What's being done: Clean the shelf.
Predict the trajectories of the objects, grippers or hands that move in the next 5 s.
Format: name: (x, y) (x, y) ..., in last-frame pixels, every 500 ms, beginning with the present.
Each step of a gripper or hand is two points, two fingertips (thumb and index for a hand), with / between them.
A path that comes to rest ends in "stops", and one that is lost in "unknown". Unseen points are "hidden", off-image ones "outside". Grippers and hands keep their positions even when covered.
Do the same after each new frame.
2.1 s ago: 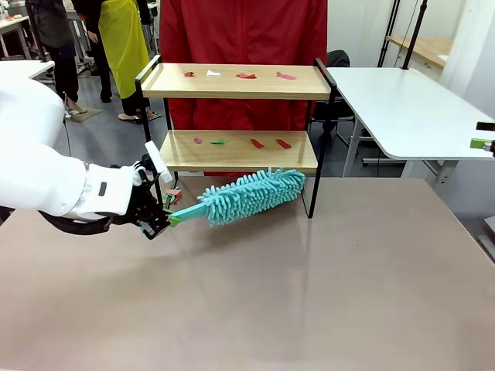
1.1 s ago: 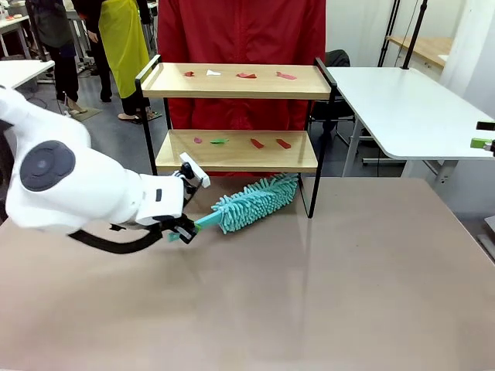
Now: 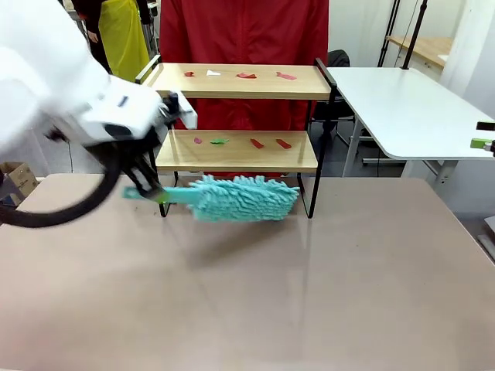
teal microfiber duster: (228, 199) (165, 204) (122, 213) (94, 224) (66, 236) (66, 236) (66, 236) (66, 236) (66, 236) (77, 228) (133, 191)
human hand: outside outside outside outside outside outside (250, 118)/(251, 122) (246, 128)/(247, 135) stops
robot's left gripper: (166, 201)/(164, 197) (92, 173)/(91, 168) outside outside outside outside outside outside outside outside (12, 152)/(15, 147)

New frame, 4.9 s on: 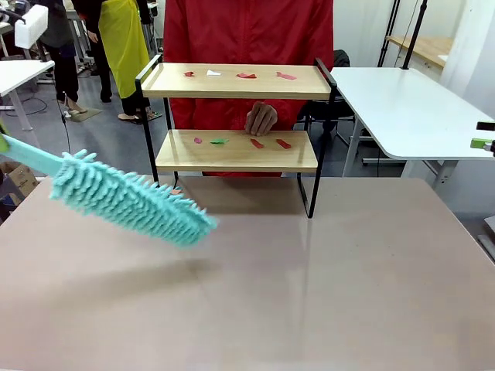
teal microfiber duster: (120, 197) (183, 165) (237, 121) (244, 119) (249, 117) (253, 111) (262, 109) (280, 113) (292, 119) (297, 128) (296, 134)
robot's left gripper: outside (76, 151)/(78, 146) (142, 127)/(141, 122) (166, 128)/(165, 124) (197, 121)/(193, 118) (220, 114)/(215, 112) (243, 108)/(238, 108) (273, 114)/(268, 114) (289, 133)/(284, 132) (297, 147)/(292, 147) (295, 158)/(290, 158)

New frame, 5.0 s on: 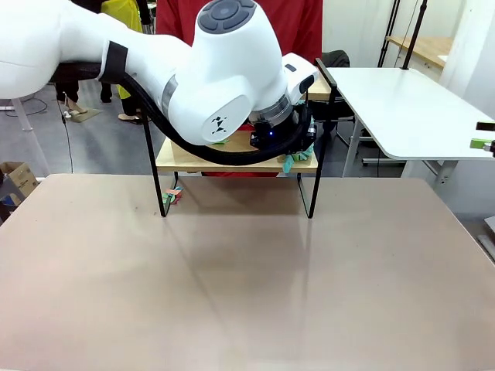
teal microfiber duster: (296, 134) (294, 134) (283, 136) (271, 137) (240, 142) (204, 146) (174, 144) (164, 145) (169, 140) (184, 139) (181, 159)
green paper scrap: (219, 141) (219, 141) (219, 141) (219, 141) hidden hidden (155, 198) stops
robot's left gripper: (295, 158)/(290, 158) (294, 158)/(288, 158) (292, 161)/(287, 162) (274, 168)/(269, 169) (242, 177)/(236, 178) (191, 187)/(185, 187) (151, 189)/(144, 189) (154, 184)/(147, 184) (164, 170)/(158, 170) (153, 169)/(147, 167) (144, 175)/(139, 173)

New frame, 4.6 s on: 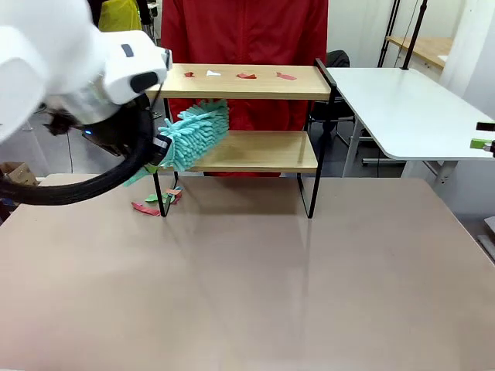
teal microfiber duster: (187, 138) (179, 164) (172, 191) (143, 221) (101, 255) (91, 261) stops
human hand: outside outside outside outside outside outside outside outside (250, 43)/(252, 49) (251, 58)/(253, 63) (251, 63)/(253, 68)
robot's left gripper: (152, 168)/(146, 166) (138, 178)/(134, 176) (94, 202)/(92, 199) outside outside outside stops

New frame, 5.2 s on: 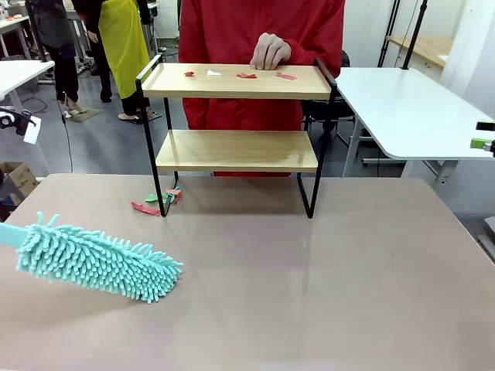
teal microfiber duster: (90, 260) (115, 196) (140, 131) (179, 65) (242, 9) (300, 5) (313, 12) (305, 19) (302, 36) (306, 58) (304, 74)
robot's left gripper: outside outside outside (15, 67)/(19, 68) outside outside (279, 3)/(272, 5) (288, 6)/(280, 9) (303, 38)/(295, 39) (320, 69)/(312, 70) (318, 81)/(311, 82)

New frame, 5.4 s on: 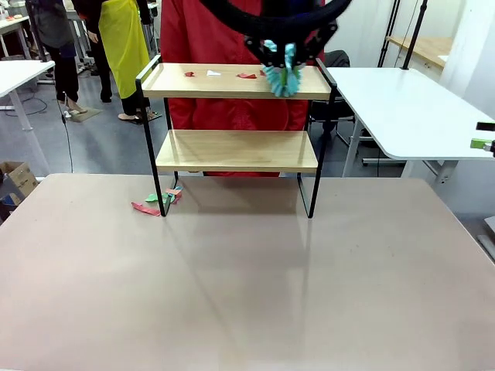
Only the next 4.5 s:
teal microfiber duster: (284, 73) (224, 73) (173, 75) (147, 71) (110, 61) (121, 62) (119, 15) (139, 1) (194, 11) (208, 32)
small red paper scrap: (189, 74) (189, 74) hidden (172, 144) stops
white paper scrap: (213, 73) hidden hidden hidden (174, 184) stops
wide red paper scrap: (247, 76) (202, 74) (151, 75) (135, 145) (154, 204) stops
pink paper strip: (268, 74) (203, 73) hidden hidden (160, 73) stops
robot's left gripper: (293, 80)/(286, 81) (235, 86)/(228, 86) (176, 90)/(169, 89) (144, 81)/(136, 80) (123, 70)/(115, 69) (135, 67)/(127, 67) (121, 14)/(113, 14) outside (200, 6)/(192, 7) (210, 55)/(202, 56)

